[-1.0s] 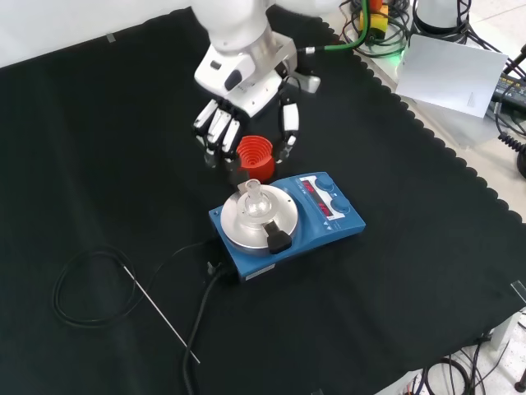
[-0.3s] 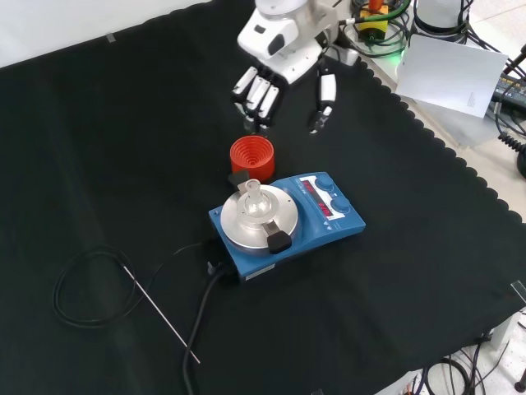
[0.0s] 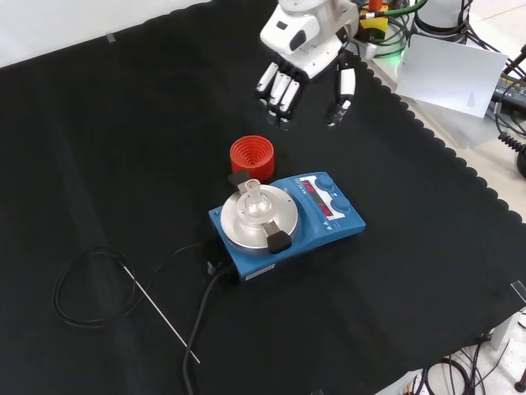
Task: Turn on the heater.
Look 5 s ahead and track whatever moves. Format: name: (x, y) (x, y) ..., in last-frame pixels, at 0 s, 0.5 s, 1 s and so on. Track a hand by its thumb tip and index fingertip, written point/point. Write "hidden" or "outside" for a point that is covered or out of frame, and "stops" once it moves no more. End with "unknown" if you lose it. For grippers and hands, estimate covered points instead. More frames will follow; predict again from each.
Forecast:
white and black robot hand: (330, 126)/(284, 128) (336, 124)/(302, 134) (346, 129)/(317, 146) (356, 138)/(325, 160) (362, 151)/(331, 177) (368, 158)/(337, 187) (369, 160)/(339, 191) (370, 162)/(340, 194) (371, 166)/(342, 198) stops

